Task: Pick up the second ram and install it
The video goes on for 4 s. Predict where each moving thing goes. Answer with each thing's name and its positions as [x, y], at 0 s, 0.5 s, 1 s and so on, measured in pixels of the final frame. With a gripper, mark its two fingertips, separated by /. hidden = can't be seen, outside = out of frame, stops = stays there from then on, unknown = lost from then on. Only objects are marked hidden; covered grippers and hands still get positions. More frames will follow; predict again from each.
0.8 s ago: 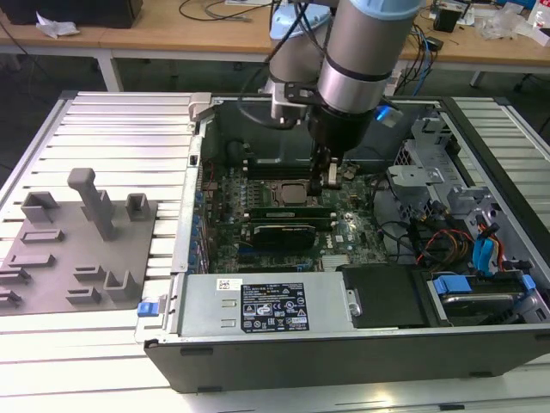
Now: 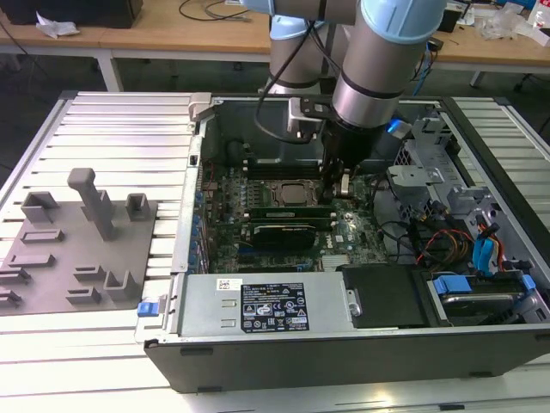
gripper: [323, 203]/[323, 203] [321, 206]/[321, 206] [301, 206]/[301, 206] [276, 206]/[276, 206] [270, 207]/[270, 208] [274, 203]/[274, 203] [284, 200]/[284, 200] [288, 189]/[288, 189] [289, 185]/[289, 185]

